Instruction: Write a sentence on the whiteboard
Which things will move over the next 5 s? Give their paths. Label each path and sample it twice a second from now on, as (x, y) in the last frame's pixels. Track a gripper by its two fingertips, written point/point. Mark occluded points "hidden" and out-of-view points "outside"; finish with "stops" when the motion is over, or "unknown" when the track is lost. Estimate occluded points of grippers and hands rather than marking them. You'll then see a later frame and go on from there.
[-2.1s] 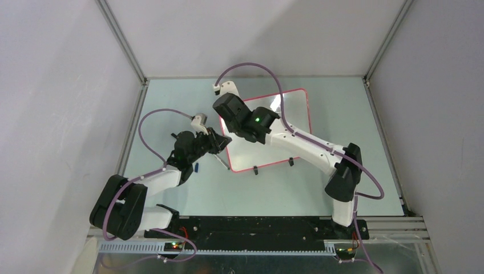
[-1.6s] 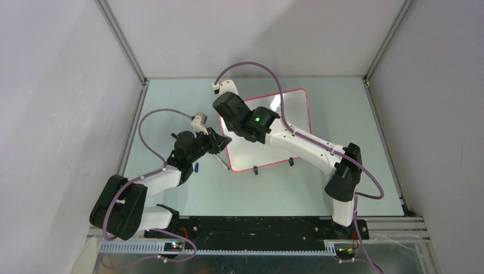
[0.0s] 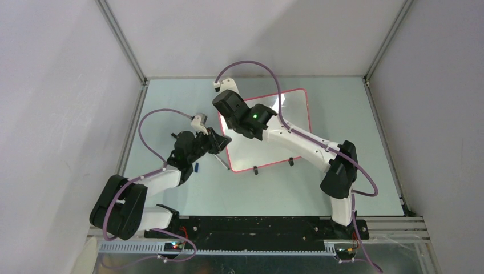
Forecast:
robot's right gripper: (234, 115)/(235, 115) (235, 115)/(236, 115) (238, 114)/(239, 114) (239, 113)/(240, 113) (237, 108)/(238, 108) (238, 109)/(239, 109) (238, 110)/(239, 110) (239, 116)/(239, 116) (239, 118)/(240, 118) (244, 119)/(245, 118) (245, 117)/(246, 116)

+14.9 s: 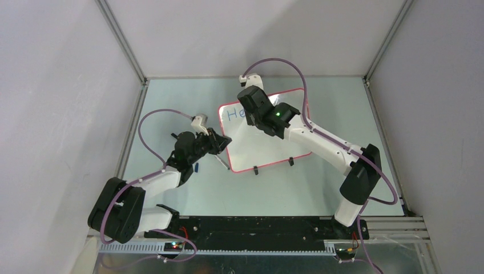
robot's right gripper: (253, 113)/(254, 113) (253, 112)/(254, 112) (255, 115)/(256, 114) (255, 115)/(256, 114) (258, 112)/(259, 111) (264, 111)/(266, 111) (262, 111)/(263, 110) stops

